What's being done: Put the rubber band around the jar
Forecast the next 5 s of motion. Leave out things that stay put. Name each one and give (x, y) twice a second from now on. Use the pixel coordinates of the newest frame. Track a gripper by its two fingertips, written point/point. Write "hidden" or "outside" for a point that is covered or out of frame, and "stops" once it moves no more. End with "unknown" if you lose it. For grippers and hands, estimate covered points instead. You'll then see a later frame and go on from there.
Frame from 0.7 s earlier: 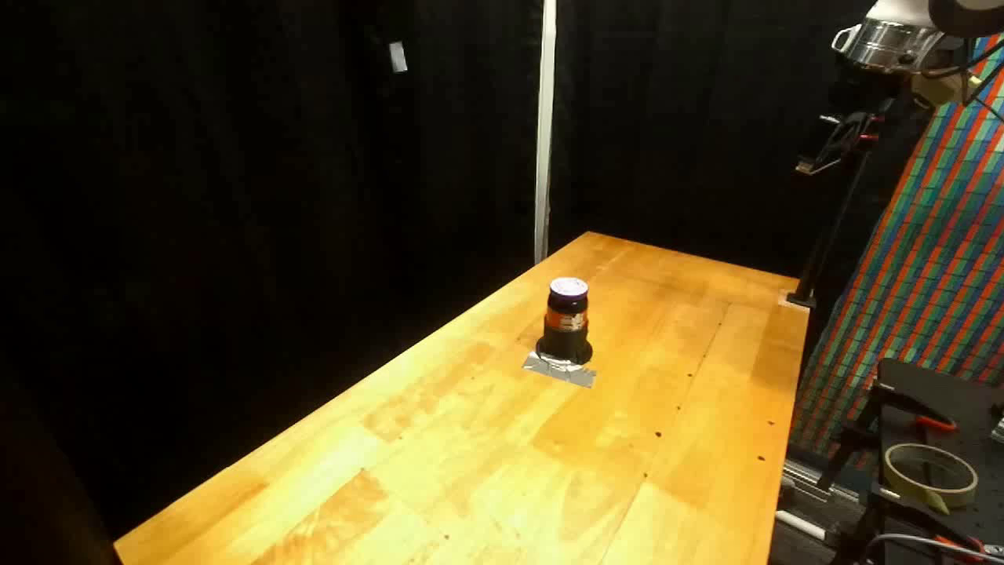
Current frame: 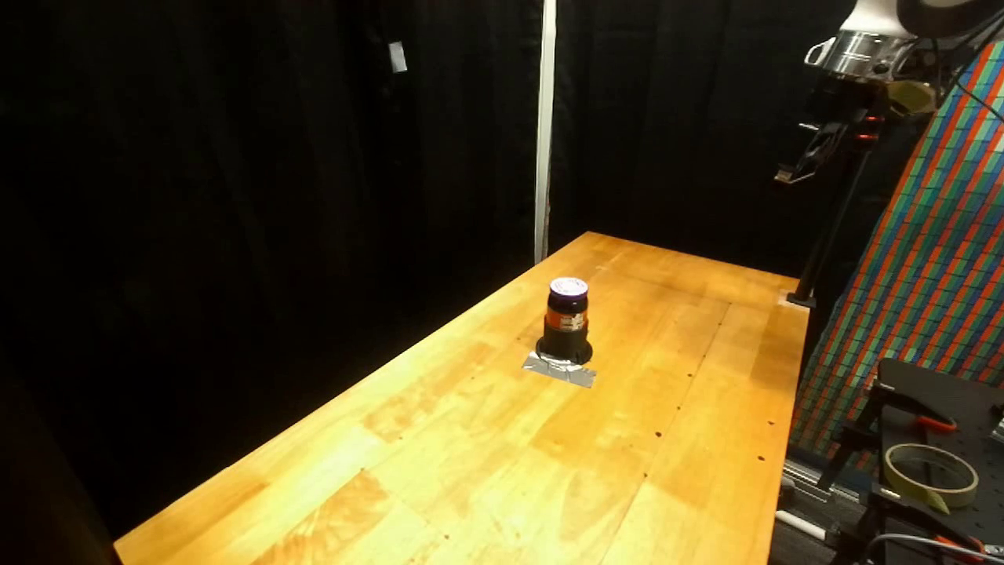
rubber band: (786, 171) (693, 223) (621, 250) (576, 263) (557, 275) (556, 284) (566, 290) (576, 297) (582, 300) stops
gripper: (796, 186)/(776, 193) (691, 236)/(681, 237) (622, 270)/(612, 276) (581, 263)/(568, 273) (566, 276)/(552, 288) (563, 287)/(550, 303) (579, 292)/(569, 311) (593, 296)/(586, 317) (610, 294)/(606, 317) (610, 299)/(605, 328) (619, 300)/(612, 336)

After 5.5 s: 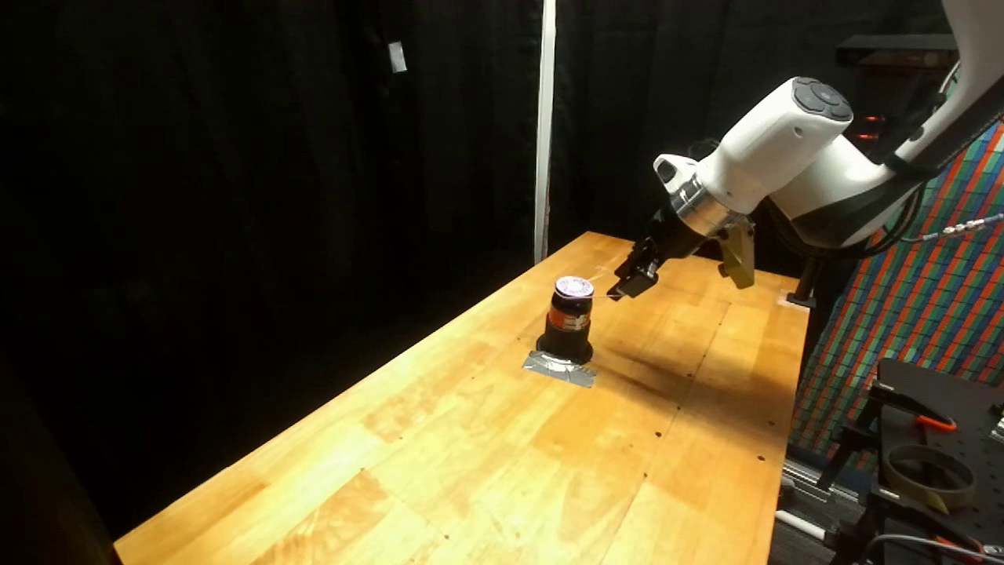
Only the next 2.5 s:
rubber band: (585, 290) (580, 295) (580, 301) (577, 302) (568, 304) (568, 304)
gripper: (618, 276)/(611, 298) (613, 291)/(612, 295) (616, 310)/(614, 314) (617, 304)/(615, 306) (636, 324)/(634, 327) (653, 293)/(644, 315)

